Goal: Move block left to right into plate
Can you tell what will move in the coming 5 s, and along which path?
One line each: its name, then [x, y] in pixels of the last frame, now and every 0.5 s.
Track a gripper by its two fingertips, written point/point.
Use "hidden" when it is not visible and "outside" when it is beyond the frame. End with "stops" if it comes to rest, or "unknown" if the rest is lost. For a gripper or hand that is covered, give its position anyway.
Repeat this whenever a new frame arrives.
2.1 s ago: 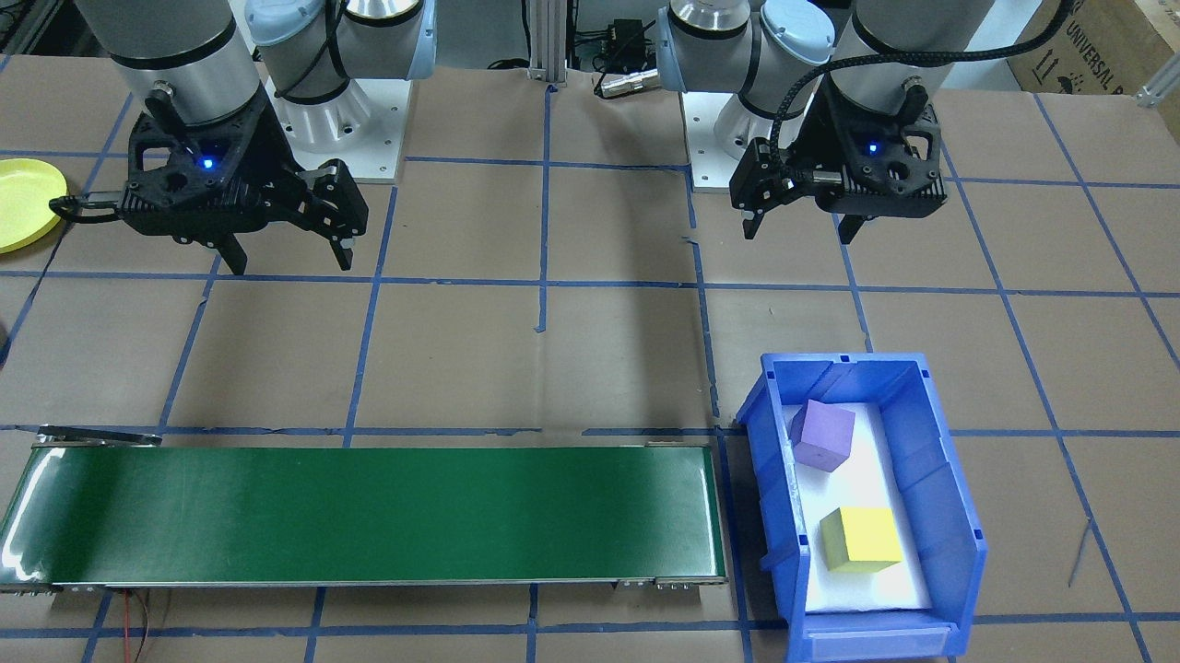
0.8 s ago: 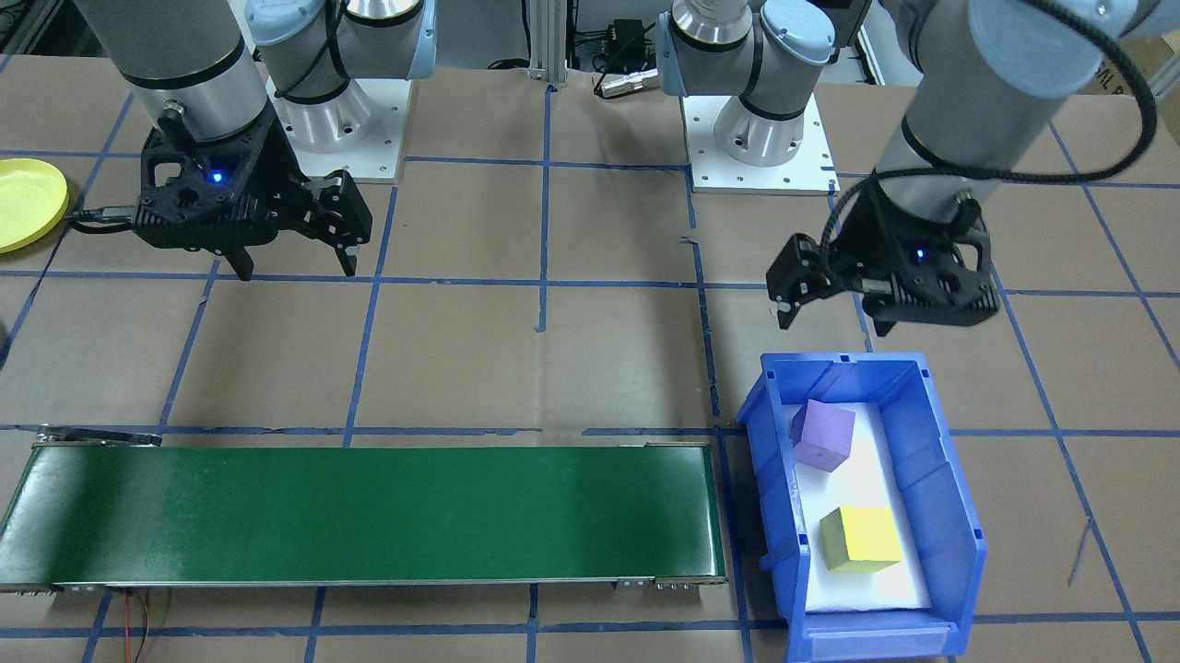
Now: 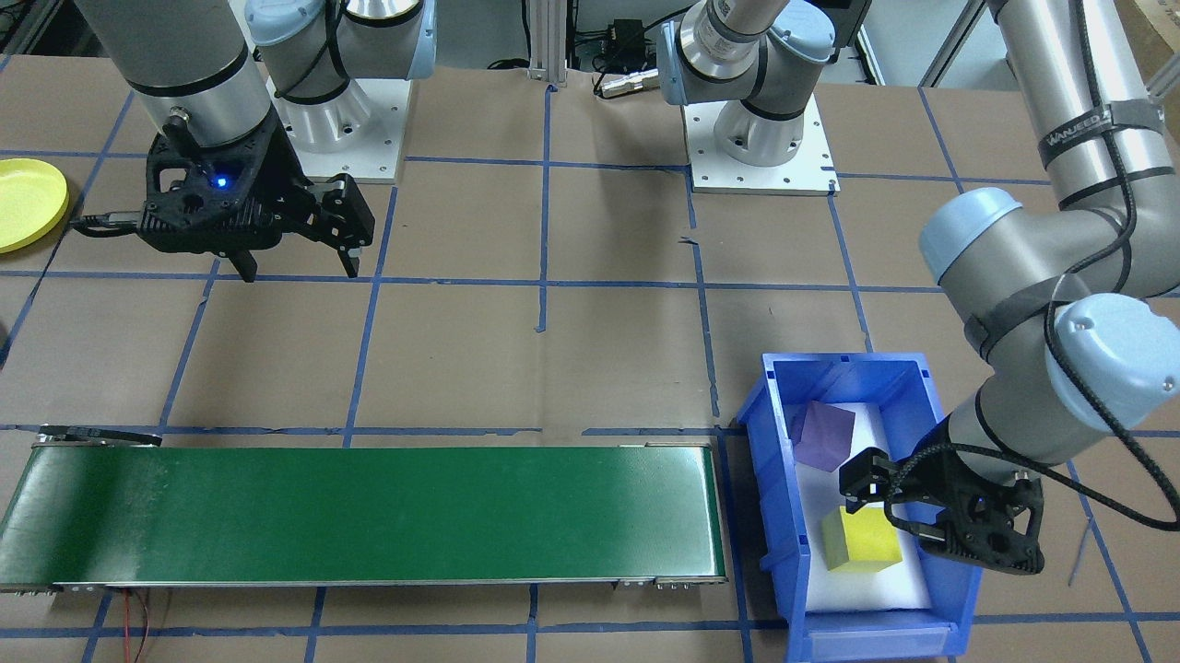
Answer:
yellow block: [861, 538] [861, 538] [858, 531] [854, 520] [831, 511] [684, 514] [659, 507] [634, 500] [609, 495] [580, 492] [550, 492]
left gripper: [251, 280]/[354, 276] [251, 280]/[354, 276] [251, 280]/[354, 277] [252, 281]/[355, 277] [253, 282]/[356, 278] [253, 282]/[356, 278] [253, 282]/[356, 278] [253, 282]/[356, 278] [253, 282]/[356, 278] [249, 284]/[353, 280] [225, 287]/[332, 283]
right gripper: [852, 510]/[933, 541] [835, 534]/[908, 560] [825, 533]/[896, 555] [821, 516]/[894, 534] [798, 502]/[873, 517] [652, 510]/[720, 523] [632, 504]/[698, 520] [612, 498]/[676, 516] [641, 490]/[705, 510] [792, 470]/[859, 490] [813, 416]/[866, 446]

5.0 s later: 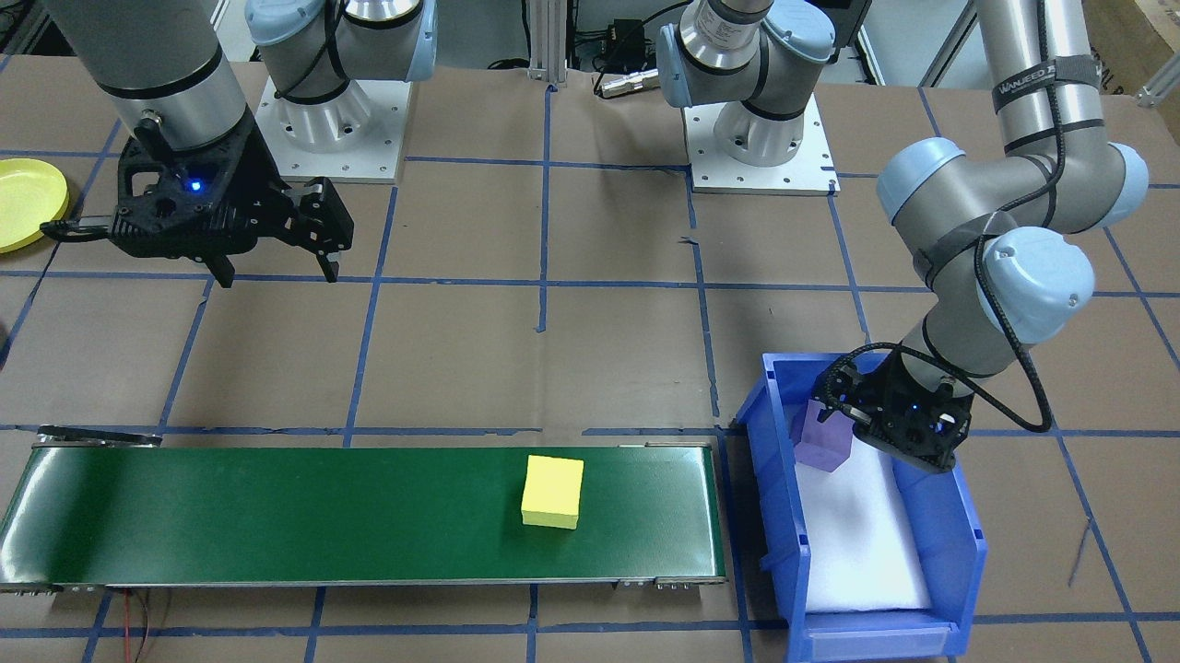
yellow block: [551, 492] [523, 492] [494, 492] [466, 492] [439, 492] [410, 492] [380, 492] [352, 492] [323, 493] [294, 494] [263, 494]
purple block: [822, 435] [822, 435] [822, 435] [822, 435] [845, 459] [788, 475] [718, 490] [687, 495] [659, 498] [632, 501] [602, 499]
left gripper: [227, 285]/[334, 282] [177, 316]/[283, 313] [127, 347]/[232, 344] [78, 378]/[181, 374] [39, 405]/[145, 401] [19, 431]/[110, 426] [1, 456]/[75, 451] [2, 463]/[80, 455] [5, 467]/[90, 457] [8, 472]/[98, 459] [15, 474]/[103, 459]
right gripper: [813, 416]/[867, 446] [808, 418]/[861, 449] [802, 420]/[854, 452] [797, 422]/[848, 455] [817, 441]/[875, 468] [758, 455]/[819, 481] [685, 468]/[747, 494] [656, 472]/[718, 500] [631, 475]/[693, 504] [617, 464]/[680, 494] [662, 377]/[738, 401]

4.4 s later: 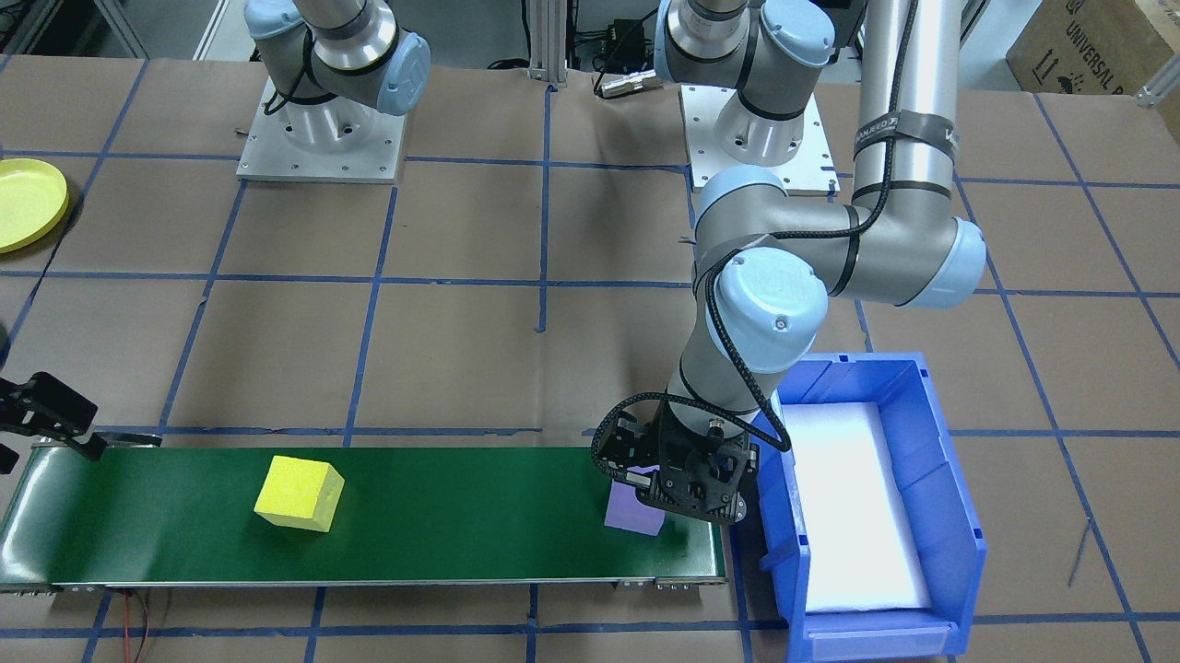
yellow block: [299, 494] [267, 494] [236, 494] [205, 494] [175, 494] [144, 494] [120, 494] hidden hidden hidden hidden
purple block: [636, 501] [607, 499] [577, 497] [548, 496] [518, 496] [487, 497] [457, 497] [426, 498] [395, 499] [364, 499] [333, 499]
left gripper: [7, 471]/[98, 459] [14, 473]/[102, 459] [21, 475]/[107, 459] [27, 478]/[112, 460] [33, 481]/[115, 465] [38, 484]/[119, 471] [42, 486]/[122, 475] outside outside outside outside
right gripper: [610, 477]/[671, 508] [655, 390]/[729, 414] [700, 303]/[787, 321] [735, 237]/[833, 249] [738, 240]/[837, 253] [742, 244]/[841, 257] stops

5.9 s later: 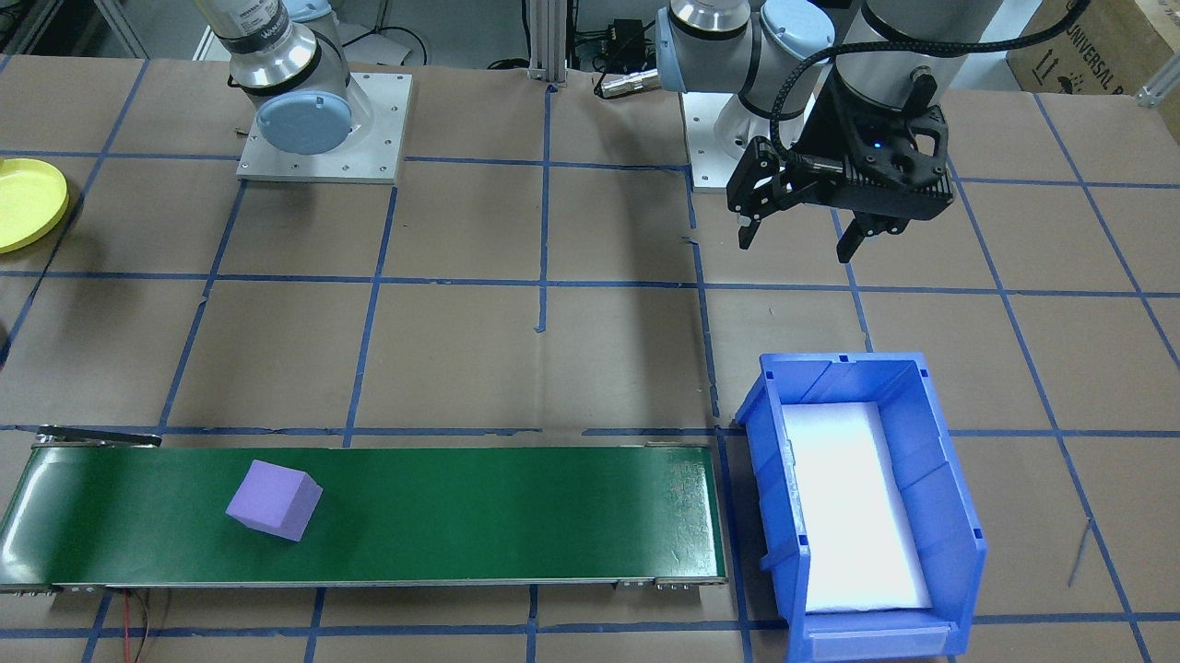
purple block: [273, 499] [244, 499] [214, 499] [183, 499] [152, 499] [123, 500] [97, 502] [71, 504] hidden hidden hidden
left gripper: outside outside outside outside outside [9, 444]/[89, 439] [13, 470]/[92, 473] [18, 496]/[95, 507] outside outside outside

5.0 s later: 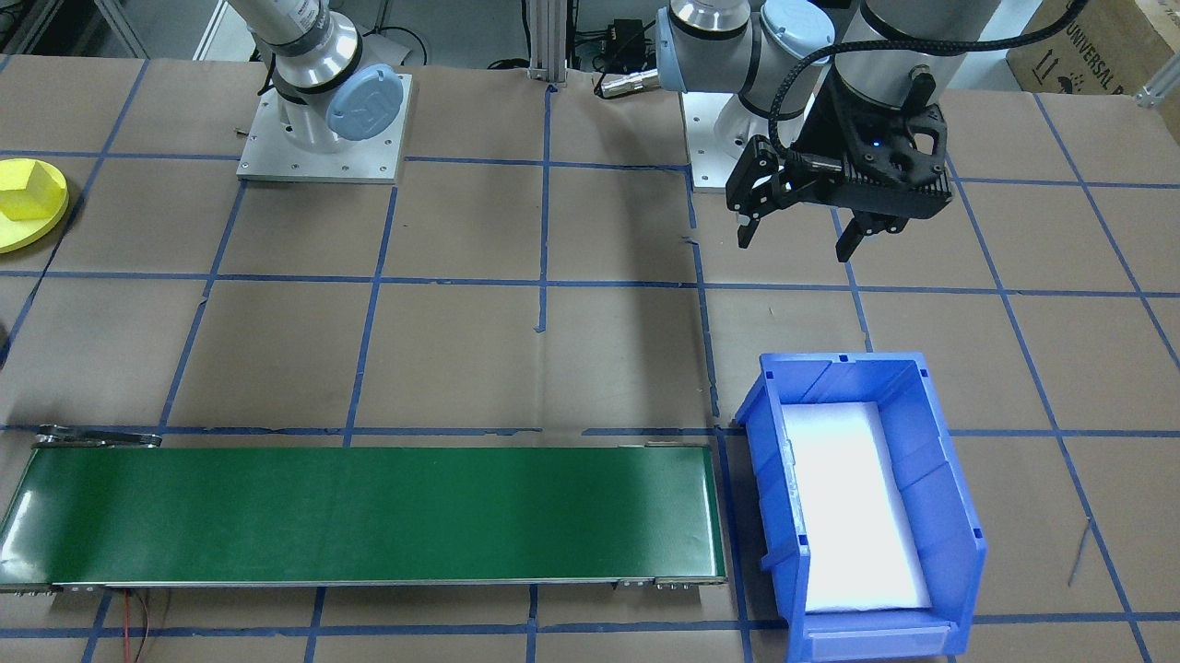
left gripper: outside outside outside outside [32, 250]/[66, 244] [110, 244]/[175, 243] [189, 238]/[283, 242] [234, 224]/[341, 228] [250, 215]/[361, 217] [241, 237]/[352, 239] [245, 241]/[355, 241]

